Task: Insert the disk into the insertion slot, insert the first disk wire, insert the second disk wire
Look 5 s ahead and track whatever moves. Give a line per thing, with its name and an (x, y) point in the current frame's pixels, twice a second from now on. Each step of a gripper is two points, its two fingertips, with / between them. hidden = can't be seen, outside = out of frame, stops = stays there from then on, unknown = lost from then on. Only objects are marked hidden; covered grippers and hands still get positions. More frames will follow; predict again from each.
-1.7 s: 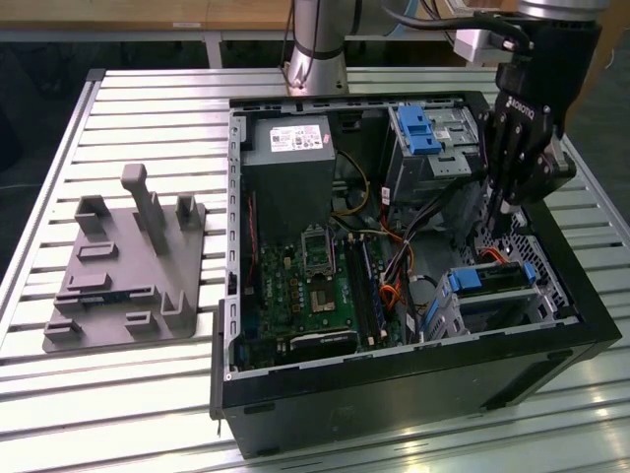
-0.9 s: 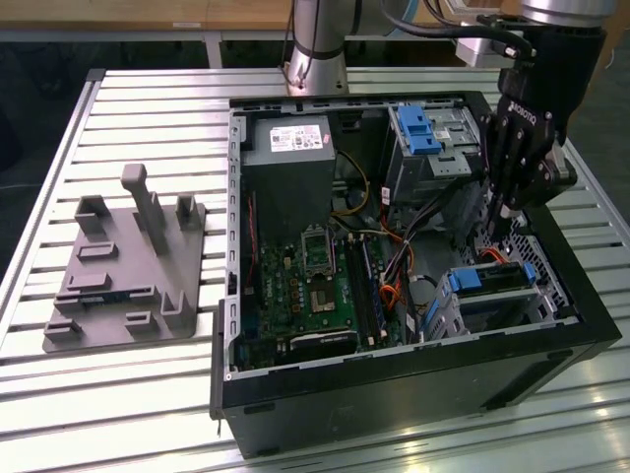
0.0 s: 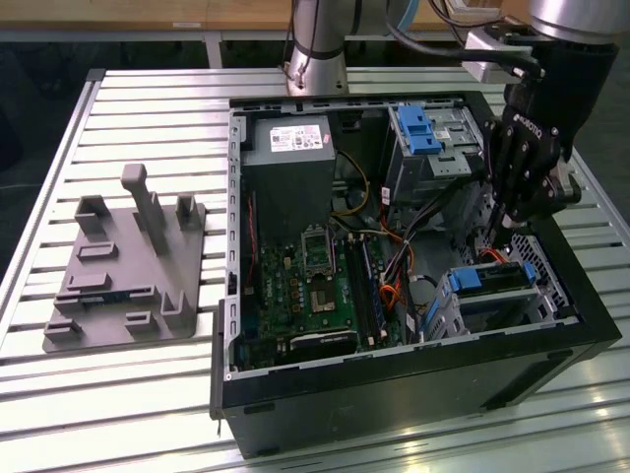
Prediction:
gripper: (506, 220)/(508, 222) (503, 219)/(506, 221) (504, 220)/(506, 223) (504, 221)/(506, 224) (504, 223)/(507, 226) (506, 225)/(509, 228) (506, 226)/(509, 229) (509, 230)/(511, 233) stops

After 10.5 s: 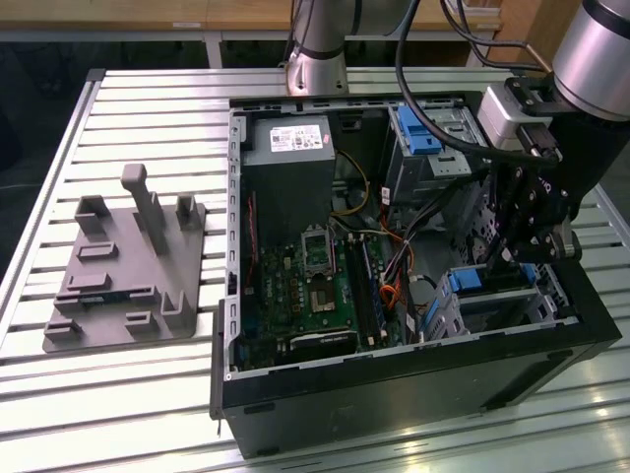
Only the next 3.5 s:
gripper: (507, 239)/(509, 242) (507, 239)/(509, 243) (507, 240)/(510, 244) (507, 241)/(509, 245) (506, 243)/(508, 246) (505, 238)/(512, 247) (509, 221)/(522, 237) (516, 209)/(529, 226)

